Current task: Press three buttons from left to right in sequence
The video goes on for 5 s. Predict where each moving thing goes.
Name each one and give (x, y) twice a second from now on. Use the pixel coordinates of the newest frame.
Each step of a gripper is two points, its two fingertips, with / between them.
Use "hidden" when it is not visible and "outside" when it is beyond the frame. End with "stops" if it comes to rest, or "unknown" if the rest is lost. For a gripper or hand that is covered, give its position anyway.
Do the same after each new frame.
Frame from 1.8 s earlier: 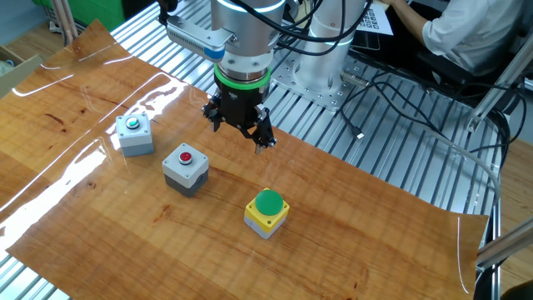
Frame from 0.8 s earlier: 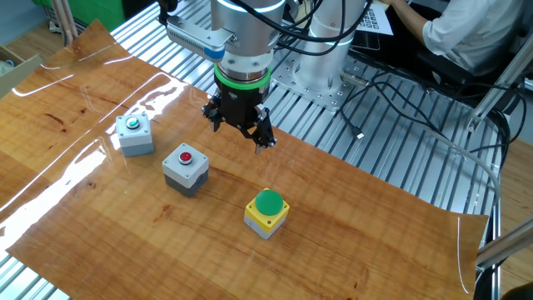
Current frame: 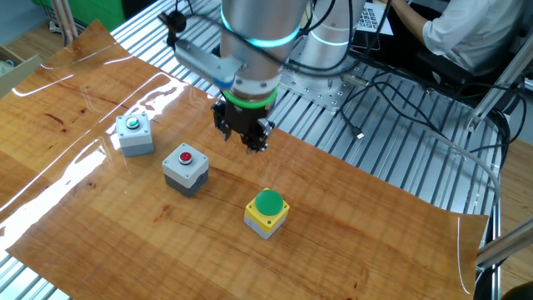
gripper: (249, 150)/(226, 135) (241, 145)/(234, 140) (230, 142)/(230, 142) (219, 139)/(219, 139) (203, 132)/(203, 132) (192, 125)/(192, 125) stops

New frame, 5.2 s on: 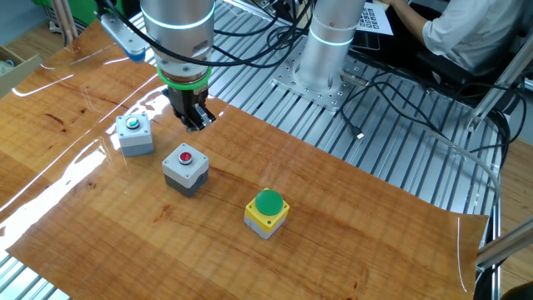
gripper: (190, 128)/(190, 128) (175, 125)/(175, 125) (153, 122)/(153, 122) (148, 123)/(144, 121) (148, 127)/(131, 117) (151, 128)/(131, 115) (151, 129)/(131, 116) (152, 129)/(132, 117) stops

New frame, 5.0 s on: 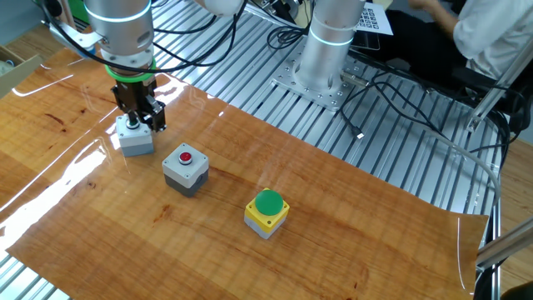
gripper: (154, 133)/(134, 120) (154, 135)/(134, 123) (155, 135)/(134, 121) (158, 134)/(132, 117) (166, 135)/(141, 116) (172, 138)/(147, 118) (178, 145)/(155, 125) (181, 151)/(158, 130) (183, 153)/(160, 131) stops

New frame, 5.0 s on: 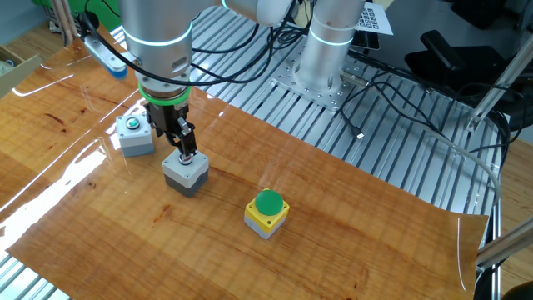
gripper: (184, 156)/(161, 134) (183, 156)/(160, 136) (183, 155)/(161, 135) (189, 151)/(167, 130) (199, 149)/(182, 132) (215, 154)/(199, 138) (219, 157)/(211, 149) (223, 156)/(223, 156) stops

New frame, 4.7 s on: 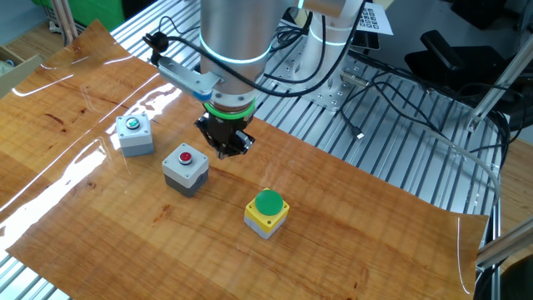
gripper: (222, 155)/(222, 155) (232, 160)/(232, 160) (252, 176)/(252, 176) (267, 189)/(267, 189) (271, 189)/(271, 189) (273, 193)/(273, 193) (273, 196)/(273, 196) (274, 198)/(274, 198) (273, 193)/(273, 193) (264, 183)/(264, 183) (243, 170)/(243, 170)

